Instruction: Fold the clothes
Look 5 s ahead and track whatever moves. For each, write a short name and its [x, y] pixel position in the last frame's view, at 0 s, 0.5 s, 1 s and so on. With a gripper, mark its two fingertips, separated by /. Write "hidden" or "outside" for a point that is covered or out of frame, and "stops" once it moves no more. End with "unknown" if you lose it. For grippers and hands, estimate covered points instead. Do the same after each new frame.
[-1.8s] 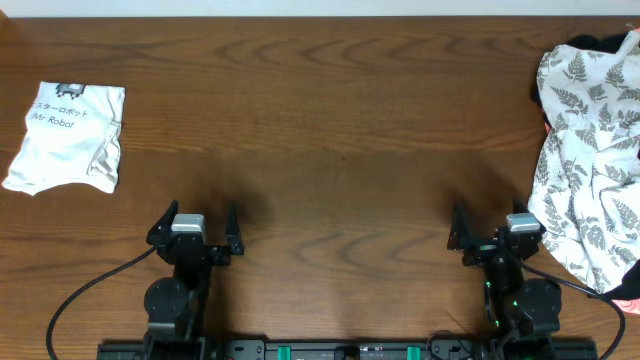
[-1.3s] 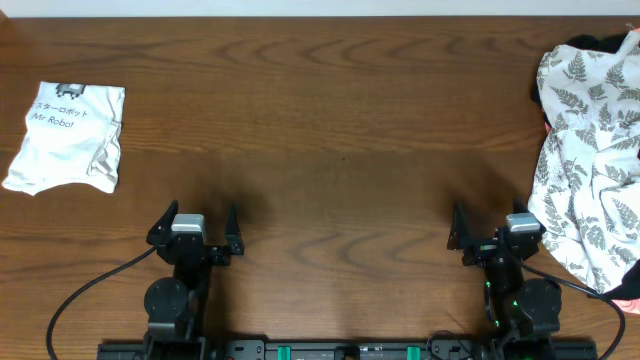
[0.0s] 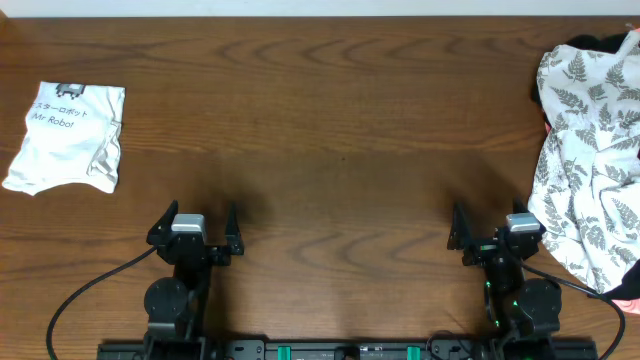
robot's right gripper: [458, 204]/[511, 198] [458, 204]/[511, 198] [458, 204]/[511, 198] [458, 204]/[511, 198] [458, 204]/[511, 198] [460, 201]/[514, 196] [484, 184]/[545, 182] [524, 94]/[591, 103] [629, 37]/outside outside outside

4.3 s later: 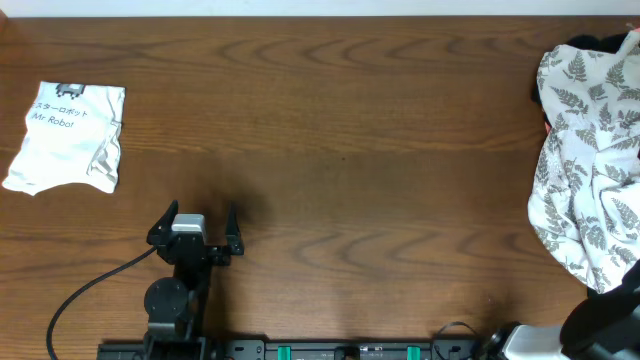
white fern-print dress: [592, 160] [592, 160] [592, 160] [592, 160] [592, 160] [590, 157] [588, 154] [578, 145] [538, 139] [487, 143] [449, 150]
robot's right gripper: outside outside outside outside outside outside [638, 74]/[638, 74] [567, 30]/[567, 30] [439, 38]/[439, 38] [327, 60]/[327, 60] [252, 122]/[252, 122]

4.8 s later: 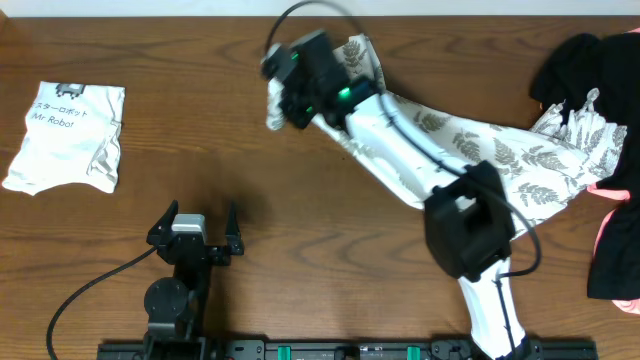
white fern-print dress: [459, 148] [435, 154] [411, 160] [389, 165] [370, 170] [364, 173] [364, 174] [364, 174] [364, 174] [356, 160] [347, 144]
robot's right gripper: [279, 100]/[279, 100] [240, 147]/[240, 147] [220, 164]/[220, 164] [204, 164]/[204, 164] [187, 195]/[196, 165] [216, 151]/[238, 117] [387, 108]/[429, 96] [450, 134]/[491, 130] [463, 191]/[497, 194] [466, 177]/[488, 182] [455, 125]/[477, 129]

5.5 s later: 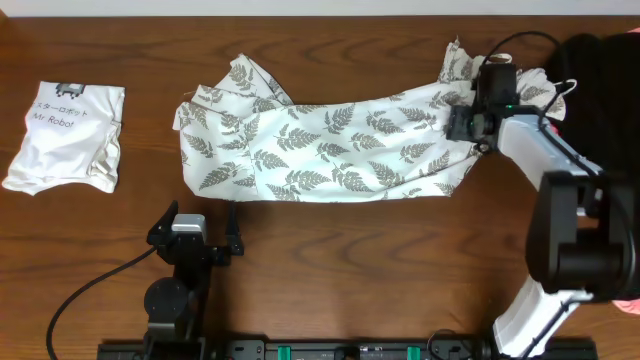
robot's right gripper: [454, 125]/[484, 129] [467, 76]/[502, 75] [447, 76]/[483, 66] [446, 82]/[480, 80] [446, 73]/[477, 76] [447, 70]/[469, 84] [440, 81]/[457, 97] [445, 63]/[477, 63] [463, 82]/[492, 67] [449, 92]/[472, 73] [450, 88]/[471, 69]

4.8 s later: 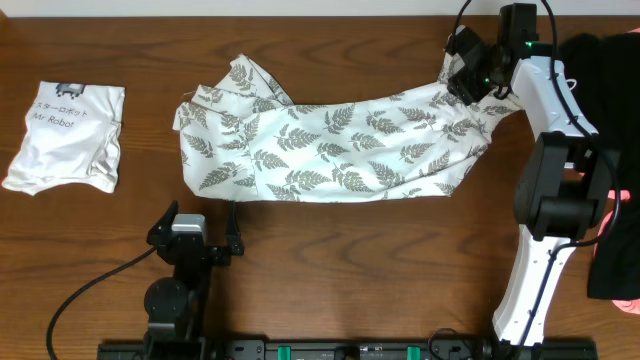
white fern-print dress: [345, 138] [345, 138] [345, 138] [345, 138] [343, 137] [342, 136] [332, 140] stops
robot's left gripper: [180, 202]/[233, 204] [180, 202]/[233, 204] [180, 202]/[233, 204] [180, 202]/[233, 204] [180, 202]/[233, 204] [180, 202]/[233, 204] [180, 202]/[233, 204] [180, 202]/[233, 204] [188, 199]/[241, 204] [177, 145]/[236, 151] [206, 76]/[255, 83]
robot's right gripper: [450, 88]/[472, 69] [447, 89]/[466, 71] [446, 91]/[465, 74] [444, 94]/[463, 76] [453, 87]/[453, 87] [445, 73]/[445, 73] [451, 98]/[451, 98] [450, 106]/[450, 106] [440, 103]/[440, 103] [438, 99]/[438, 99] [437, 98]/[437, 98]

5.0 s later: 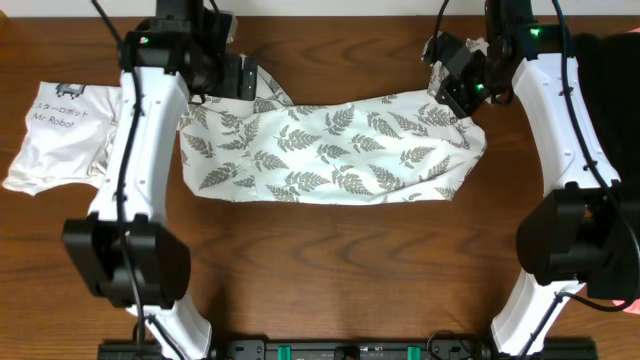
white fern-print dress: [329, 142] [329, 142] [329, 142] [329, 142] [329, 142] [329, 142] [327, 138] [316, 109] [322, 107] [312, 93] [324, 112]
robot's left gripper: [206, 76]/[255, 83] [220, 64]/[263, 71] [220, 74]/[260, 84] [236, 82]/[245, 85] [213, 68]/[247, 77] [227, 75]/[262, 84] [239, 81]/[240, 82] [202, 24]/[203, 24] [191, 18]/[192, 18] outside outside
robot's right gripper: [437, 98]/[437, 98] [437, 98]/[437, 98] [438, 100]/[438, 100] [438, 100]/[438, 100] [438, 100]/[438, 100] [438, 100]/[438, 100] [437, 96]/[437, 96] [446, 86]/[446, 86] [473, 74]/[473, 74] [472, 83]/[472, 83] [471, 112]/[471, 112]

